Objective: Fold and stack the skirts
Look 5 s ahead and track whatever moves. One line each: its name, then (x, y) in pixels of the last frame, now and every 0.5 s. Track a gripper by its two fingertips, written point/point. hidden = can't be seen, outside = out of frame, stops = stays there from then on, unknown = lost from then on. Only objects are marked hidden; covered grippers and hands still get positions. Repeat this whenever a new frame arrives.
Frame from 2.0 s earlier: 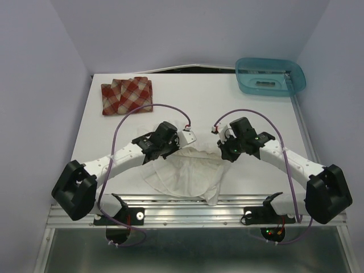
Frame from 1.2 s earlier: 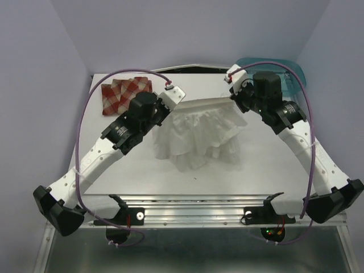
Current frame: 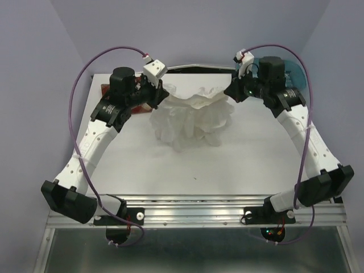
white pleated skirt: (192, 117) (196, 142) (194, 128) (195, 83) (195, 80) (196, 98) (196, 120) (197, 133) (200, 137) (200, 140) (197, 152)
robot's left gripper: (169, 93)/(169, 93) (177, 153)/(177, 153) (172, 104)/(172, 104) (170, 49)/(170, 49) (170, 73)/(170, 73) (172, 116)/(172, 116) (179, 143)/(179, 143) (186, 159)/(189, 173) (183, 123)/(187, 129) (179, 142)/(181, 145) (200, 161)/(202, 170)
robot's right gripper: (224, 91)/(224, 91) (223, 151)/(223, 151) (225, 95)/(225, 95) (229, 54)/(229, 54) (226, 70)/(226, 70) (225, 116)/(225, 116) (230, 138)/(230, 138) (231, 161)/(235, 149) (222, 131)/(227, 126) (226, 138)/(232, 135) (207, 128)/(214, 123)

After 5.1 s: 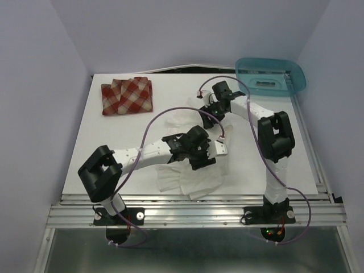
white pleated skirt: (197, 154) (195, 153) (195, 152) (197, 152) (198, 150) (199, 147) (199, 146) (200, 145) (198, 144) (195, 143) (198, 134)
robot's left gripper: (203, 155)/(205, 166) (181, 141)/(185, 157) (176, 163)/(178, 178) (175, 164)/(178, 179) (175, 172)/(175, 187) (174, 176)/(172, 191) (171, 182)/(171, 183) (171, 168)/(171, 168) (164, 151)/(164, 151) (175, 103)/(175, 103) (194, 92)/(194, 92)
robot's right gripper: (205, 128)/(212, 122) (210, 128)/(217, 120) (215, 161)/(219, 156) (220, 154)/(225, 147) (230, 163)/(232, 151) (230, 175)/(228, 162) (227, 172)/(226, 166) (226, 163)/(226, 163) (225, 165)/(225, 165) (225, 155)/(225, 155) (230, 148)/(230, 148)

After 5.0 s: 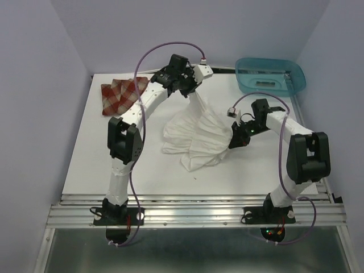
robot's left gripper: (194, 90)/(194, 90) (190, 91)/(195, 99) (172, 126)/(177, 135) (187, 146)/(192, 152) (195, 153)/(197, 154) (208, 111)/(208, 111) (213, 111)/(215, 113) (172, 82)/(186, 91) (163, 105)/(177, 118) (198, 125)/(203, 140) (215, 136)/(210, 150)
robot's right gripper: (229, 147)/(229, 147) (229, 153)/(229, 153) (229, 153)/(229, 153) (231, 153)/(231, 153) (231, 154)/(231, 154) (230, 155)/(230, 155) (230, 158)/(230, 158) (222, 162)/(222, 161) (234, 135)/(237, 134) (229, 148)/(232, 150) (225, 150)/(227, 151)

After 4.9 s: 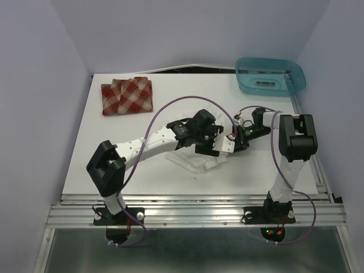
robot's left gripper: (213, 135)/(210, 150) (223, 142)/(214, 152) (219, 150)/(218, 150) (216, 149)/(216, 149) (215, 147)/(215, 147) (214, 136)/(214, 136) (215, 131)/(215, 131) (217, 143)/(216, 145) (207, 125)/(209, 136) (205, 145)/(214, 160) (214, 154)/(224, 168)

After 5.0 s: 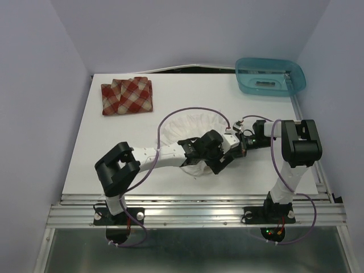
white pleated skirt: (195, 141) (195, 142) (197, 147) (202, 158) (205, 163) (205, 168) stops
robot's left gripper: (214, 154)/(224, 168) (214, 157)/(214, 157) (208, 168)/(208, 168) (203, 183)/(203, 184) (211, 168)/(211, 169) (208, 161)/(208, 162) (206, 150)/(205, 164) (199, 134)/(200, 156) (206, 154)/(206, 166) (210, 159)/(210, 163) (207, 154)/(207, 154)
robot's right gripper: (223, 157)/(223, 157) (224, 155)/(223, 156) (230, 121)/(234, 121) (196, 126)/(200, 125) (191, 152)/(192, 151) (189, 159)/(190, 158) (189, 159)/(190, 159) (185, 145)/(187, 145) (194, 141)/(195, 141) (197, 153)/(197, 153) (198, 156)/(198, 156)

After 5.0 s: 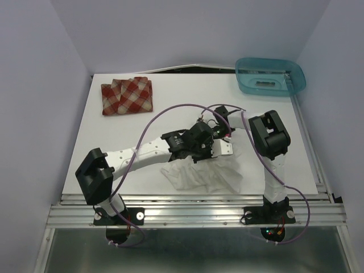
white pleated skirt: (205, 168) (205, 165) (204, 165) (206, 169) (206, 167) (206, 162) (206, 162) (209, 161) (204, 151) (186, 130) (165, 105)
robot's left gripper: (207, 154)/(207, 154) (205, 150)/(205, 150) (204, 156)/(204, 156) (194, 128)/(200, 145) (160, 102)/(177, 111) (160, 147)/(173, 147) (167, 165)/(178, 159) (189, 160)/(199, 153) (190, 153)/(190, 153) (177, 115)/(178, 115) (155, 94)/(157, 95)
robot's right gripper: (198, 156)/(198, 156) (200, 159)/(200, 159) (209, 130)/(209, 130) (235, 103)/(236, 103) (202, 158)/(202, 157) (201, 155)/(201, 155) (198, 154)/(198, 154) (197, 154)/(197, 154) (199, 148)/(199, 148) (210, 117)/(212, 117) (208, 126)/(220, 122)

